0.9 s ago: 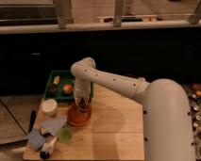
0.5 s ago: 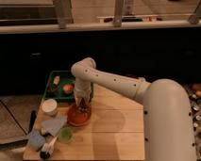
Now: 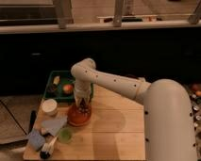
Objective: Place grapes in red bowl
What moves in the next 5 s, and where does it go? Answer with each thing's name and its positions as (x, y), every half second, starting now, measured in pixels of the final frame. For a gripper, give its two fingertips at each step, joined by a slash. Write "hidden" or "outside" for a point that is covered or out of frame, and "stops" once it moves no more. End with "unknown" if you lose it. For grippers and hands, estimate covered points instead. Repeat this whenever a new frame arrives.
dark grape bunch: (83, 108) (84, 108) (84, 108) (83, 109) (81, 110) stops
robot's right gripper: (81, 108)/(80, 109) (82, 108)/(80, 109) (85, 108)/(76, 110) (89, 106)/(70, 112) (88, 106)/(68, 112) (88, 105)/(68, 111) (89, 103)/(69, 109) stops

